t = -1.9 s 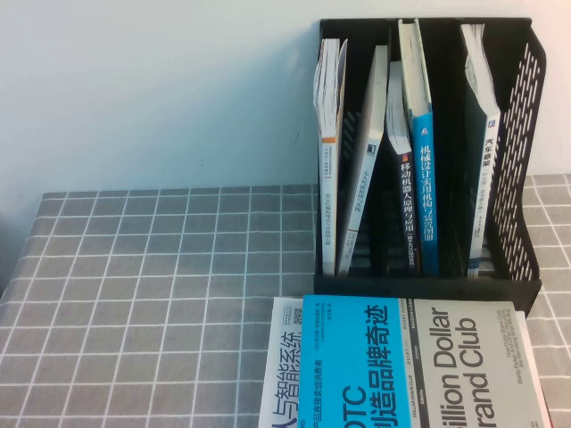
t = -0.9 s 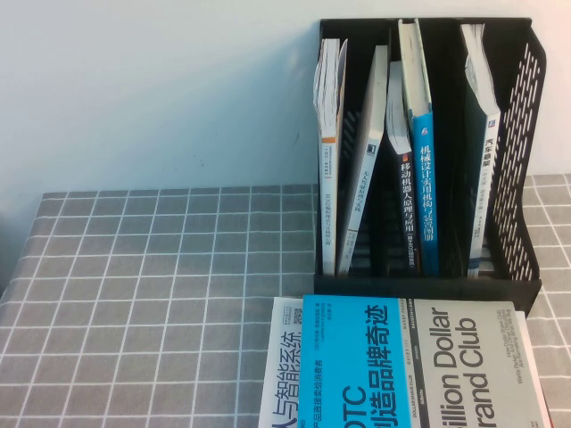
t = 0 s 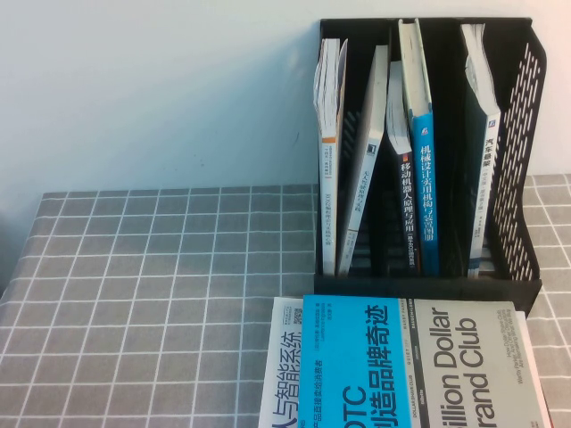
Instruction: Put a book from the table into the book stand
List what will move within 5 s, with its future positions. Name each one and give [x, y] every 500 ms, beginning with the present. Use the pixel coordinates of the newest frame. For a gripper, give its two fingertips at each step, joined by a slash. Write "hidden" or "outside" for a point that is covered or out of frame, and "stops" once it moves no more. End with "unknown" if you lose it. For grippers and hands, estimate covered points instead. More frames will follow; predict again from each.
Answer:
blue and grey DTC book: [414, 374] [414, 374] [414, 374] [414, 374] [414, 374] [414, 374] [414, 374] [377, 373] [338, 371] [332, 371] [332, 371]
robot's left gripper: outside outside outside outside [30, 299]/[30, 299] [125, 318]/[125, 318] [128, 318]/[128, 318] [126, 296]/[126, 296] [144, 326]/[145, 325] [166, 363]/[189, 325] [212, 363]/[231, 326]
robot's right gripper: outside outside outside outside outside outside [544, 363]/[544, 363] [502, 372]/[502, 372] [450, 393]/[450, 393] [455, 374]/[455, 374] [513, 301]/[513, 301]

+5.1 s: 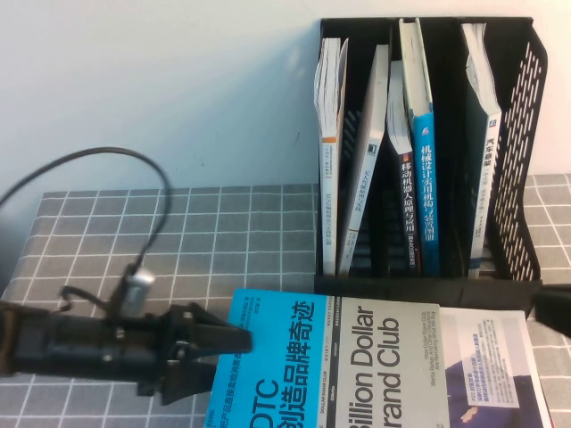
blue and grey DTC book: [332, 371] [339, 358] [334, 252] [357, 53] [459, 62] [521, 24] [515, 41] [465, 93] [478, 151] [487, 198] [492, 202]
white-spined book with dark cover: [479, 150] [479, 150] [479, 150] [479, 150] [486, 150] [488, 150] [474, 151] [447, 154] [451, 154] [465, 153] [470, 152]
robot's left gripper: [231, 364]/[251, 330] [262, 336]/[269, 327] [240, 211]/[248, 204] outside outside outside outside outside [444, 40]/[479, 42] outside outside
robot's right gripper: [538, 294]/[538, 294] outside outside outside outside outside outside outside outside outside outside

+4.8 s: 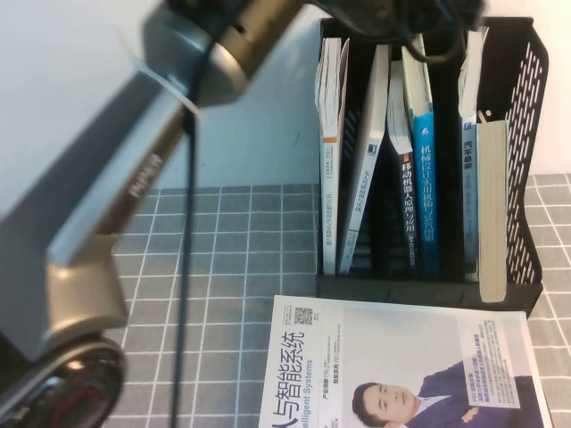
blue and grey DTC book: [492, 202] [492, 202] [488, 193] [492, 159] stops
robot's left gripper: [393, 7]/[397, 8] outside outside [174, 182]/[174, 182] [128, 289]/[128, 289] [122, 293]/[122, 293] [116, 300]/[116, 300] [193, 321]/[193, 321] [198, 327]/[198, 327] [198, 327]/[198, 327] [95, 290]/[95, 290]
robot's right gripper: outside [529, 354]/[529, 354] [486, 286]/[486, 286] [514, 107]/[514, 107] [503, 85]/[503, 85] [499, 186]/[499, 186] [487, 122]/[487, 122] outside outside outside outside

